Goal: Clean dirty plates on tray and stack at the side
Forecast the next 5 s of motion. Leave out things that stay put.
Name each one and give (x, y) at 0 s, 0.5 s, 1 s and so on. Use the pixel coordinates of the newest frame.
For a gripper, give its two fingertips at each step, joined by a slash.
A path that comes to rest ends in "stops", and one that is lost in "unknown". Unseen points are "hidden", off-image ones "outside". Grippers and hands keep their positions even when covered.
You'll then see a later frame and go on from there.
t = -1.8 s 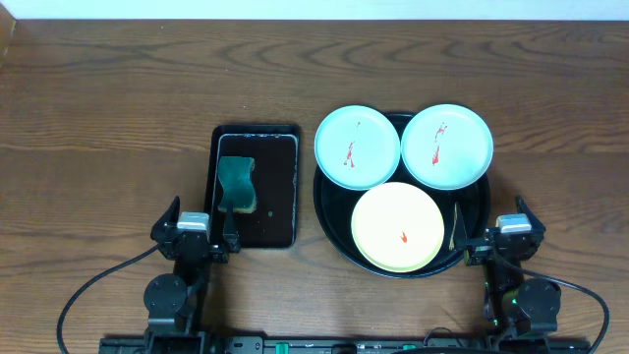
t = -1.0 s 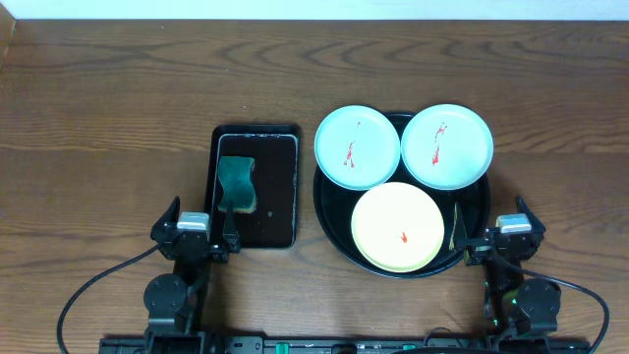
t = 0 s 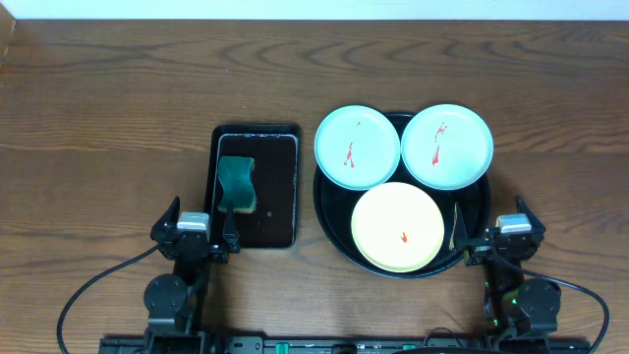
robot's left gripper: (180, 200)/(228, 203) (180, 200)/(228, 203) (180, 200)/(228, 203) (180, 199)/(228, 202) (186, 210)/(232, 211) (180, 208)/(228, 205) (198, 218)/(243, 215) (205, 165)/(248, 164) (221, 177)/(259, 174) (221, 184)/(251, 182) (236, 184)/(238, 184)
robot's right gripper: (458, 204)/(514, 198) (458, 204)/(514, 198) (458, 204)/(514, 198) (461, 202)/(518, 198) (466, 201)/(523, 200) (463, 192)/(518, 192) (447, 188)/(497, 187) (431, 193)/(476, 191) stops

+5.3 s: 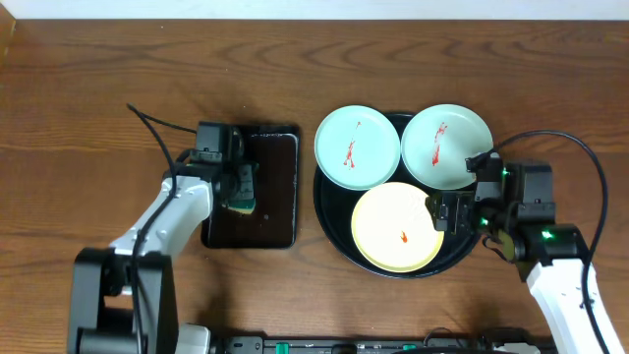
green and yellow sponge: (240, 184) (245, 183) (247, 186) (251, 183) (262, 182) (280, 191) (282, 188) (268, 171) (254, 154) stops
black rectangular tray: (252, 186) (252, 186) (252, 186) (252, 186) (252, 186) (255, 186) (260, 186) stops
robot's left gripper: (238, 184)/(240, 184) (243, 181)/(245, 181) (244, 184)/(246, 184) (248, 185)/(250, 185) (258, 173)/(261, 173) (278, 190)/(280, 190) (288, 194)/(291, 193) (280, 186)/(283, 186) (250, 153)/(251, 153) (245, 149)/(246, 149) (246, 150)/(247, 150)
robot's right gripper: (427, 201)/(466, 201) (425, 212)/(448, 213) (429, 215)/(436, 216) stops

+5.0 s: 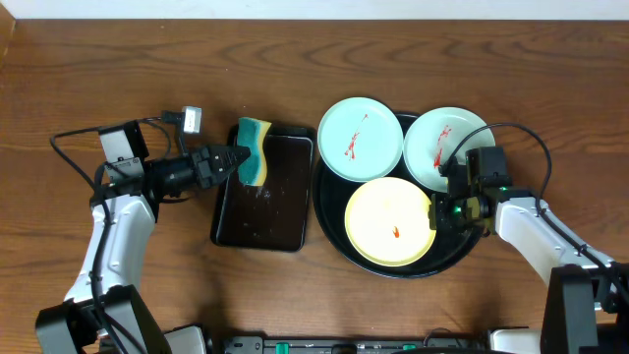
green and yellow sponge: (253, 151) (254, 159) (277, 172) (319, 165) (390, 198) (392, 209) (374, 192) (401, 203) (381, 204) (334, 184) (303, 175)
robot's left gripper: (246, 150)/(247, 150) (244, 154)/(245, 153) (276, 171)/(278, 171) (322, 163)/(324, 163) (390, 198)/(392, 198) (387, 212)/(389, 211) (373, 186)/(376, 185) (402, 205)/(404, 205) (369, 207)/(371, 206) (337, 183)/(340, 183) (269, 157)/(272, 157)

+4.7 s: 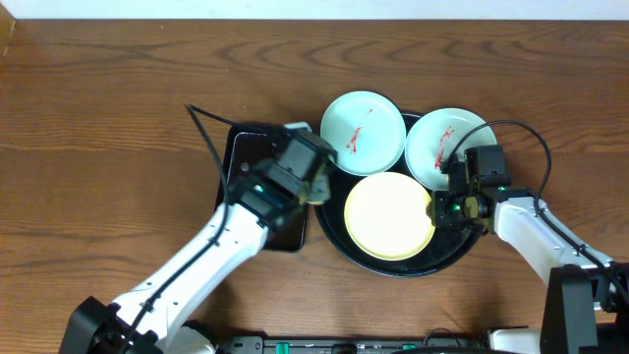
green and yellow sponge: (316, 176) (295, 175) (275, 174) (270, 176) (269, 179) (270, 178) (270, 177) (271, 177) (269, 178) stops
robot's left gripper: (302, 170)/(304, 170) (263, 168)/(265, 168) (250, 178)/(281, 177) (245, 189)/(279, 188) (267, 194)/(269, 194) (248, 182)/(285, 180) (264, 184)/(274, 183) (250, 175)/(285, 173) (245, 192)/(282, 190) (264, 199)/(266, 198) (241, 191)/(280, 188)

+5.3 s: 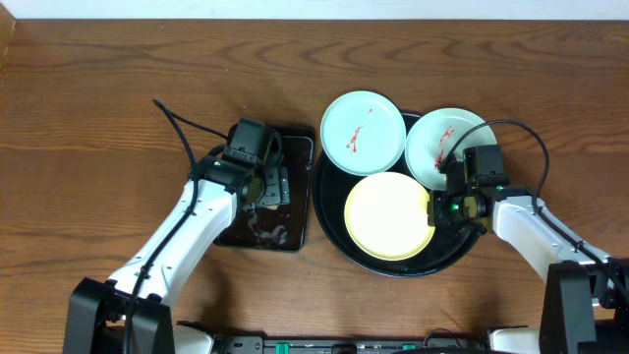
yellow plate: (389, 216) (396, 203) (402, 180) (400, 161) (412, 151) (458, 143) (527, 157) (552, 172) stops
robot's right gripper: (429, 211)/(429, 211) (442, 188)/(442, 188) (446, 171)/(446, 171) (432, 154)/(432, 154) (442, 148)/(442, 148) (498, 155)/(498, 155) (575, 193)/(575, 193) (576, 189)/(584, 213) (508, 145)/(530, 159) (493, 147)/(512, 153) (494, 152)/(494, 152)

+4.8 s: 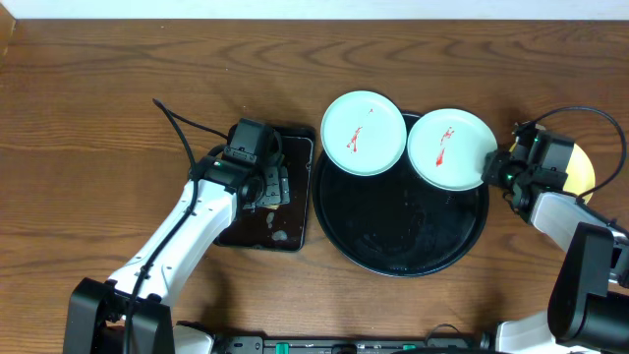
green and yellow sponge: (266, 182) (266, 182) (268, 181) (269, 181) (267, 181) (267, 182) (266, 182) (266, 176) (266, 164) (255, 158) (244, 152)
light blue plate: (452, 149) (452, 148) (414, 205) (410, 205) (408, 205) (408, 205) (408, 204) (412, 203) (418, 201) stops
robot's left gripper: (240, 192)/(280, 188) (240, 192)/(280, 188) (244, 181)/(283, 177) (248, 177)/(286, 174) (264, 182)/(266, 182) (243, 176)/(281, 173) (256, 178)/(268, 178) (262, 179)/(264, 178) (263, 158)/(265, 157) (257, 143)/(259, 143) (239, 147)/(240, 147)
robot's right gripper: (489, 155)/(496, 157) (494, 151)/(494, 151) (456, 201)/(456, 201) (449, 199)/(449, 199) (449, 199)/(449, 199) (449, 199)/(449, 199) (449, 199)/(449, 199) (452, 199)/(452, 199) (462, 199)/(462, 199) stops

